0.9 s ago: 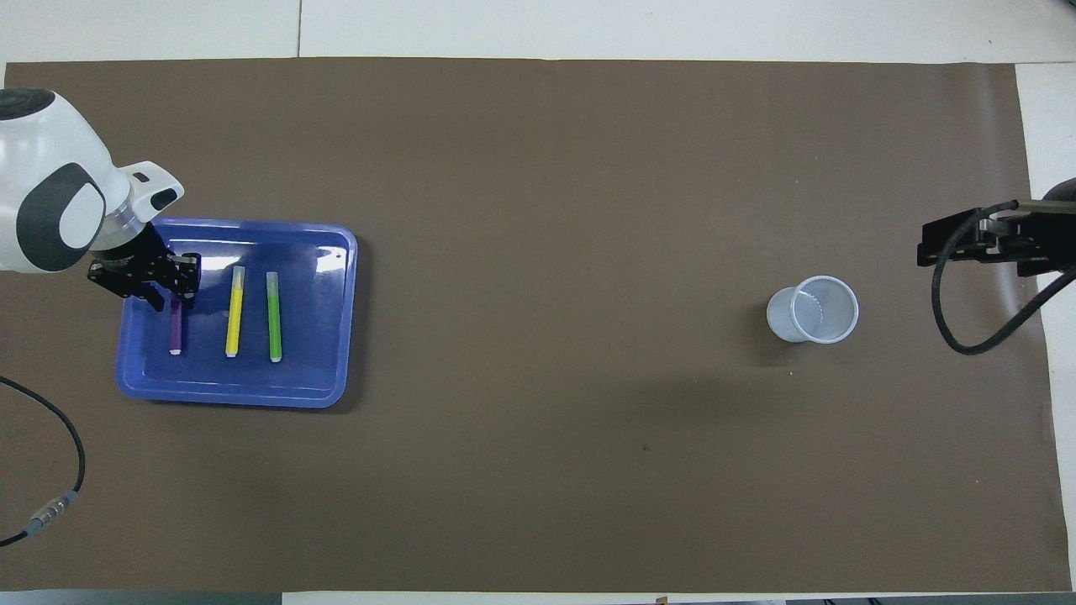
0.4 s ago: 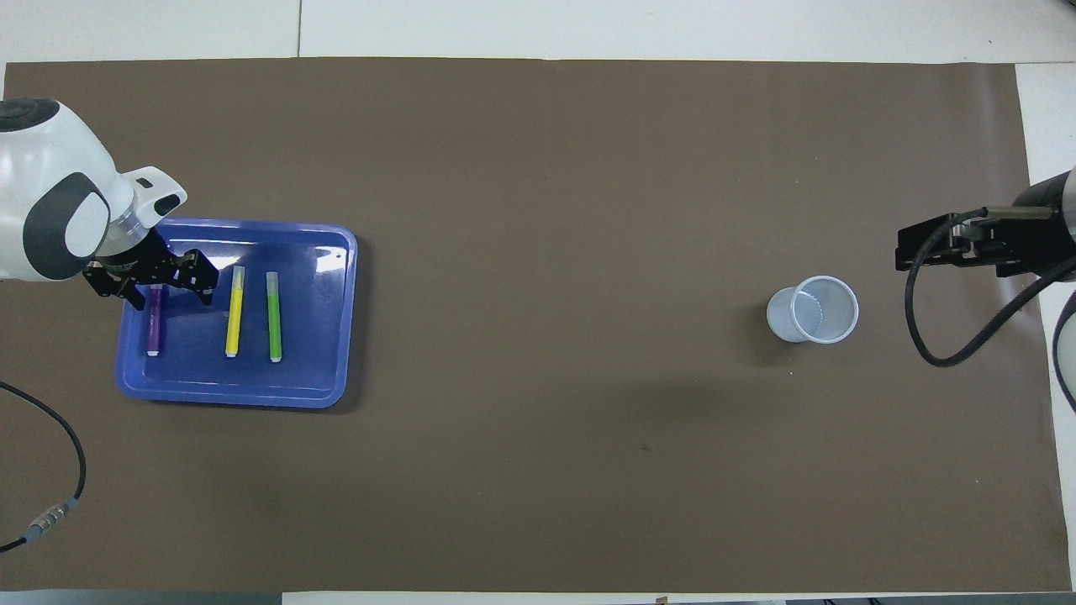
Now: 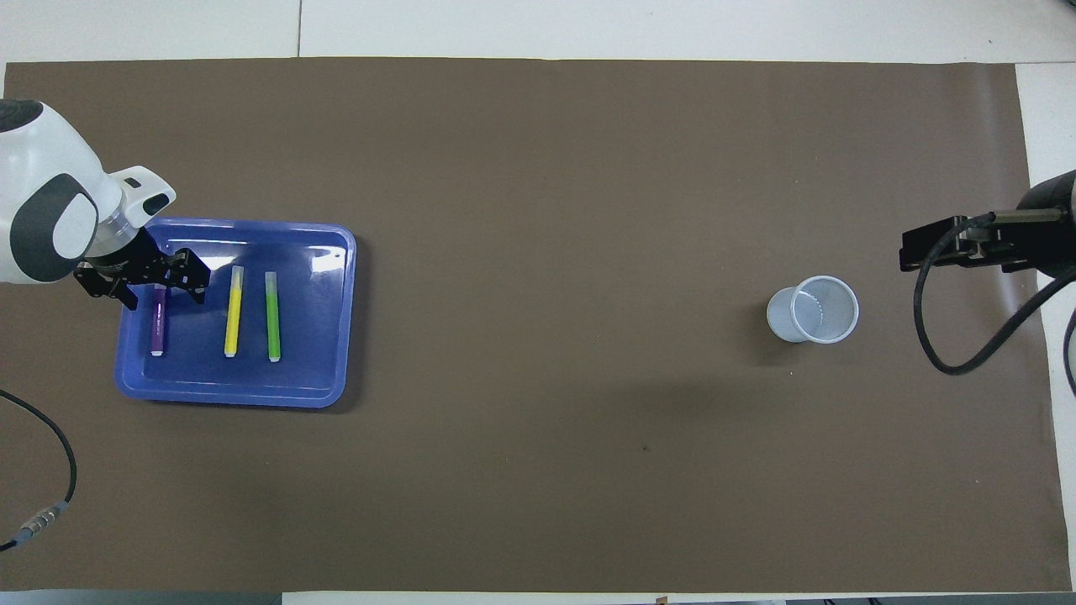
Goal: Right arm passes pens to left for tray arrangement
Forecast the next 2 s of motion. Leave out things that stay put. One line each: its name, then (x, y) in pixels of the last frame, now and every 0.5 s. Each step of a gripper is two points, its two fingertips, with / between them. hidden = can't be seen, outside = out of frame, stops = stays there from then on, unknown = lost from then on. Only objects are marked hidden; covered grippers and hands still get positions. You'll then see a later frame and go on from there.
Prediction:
robot's left gripper: (196, 297)/(132, 302) (185, 285)/(117, 295) (109, 263)/(21, 280) (143, 279)/(51, 291) (115, 291)/(19, 305)

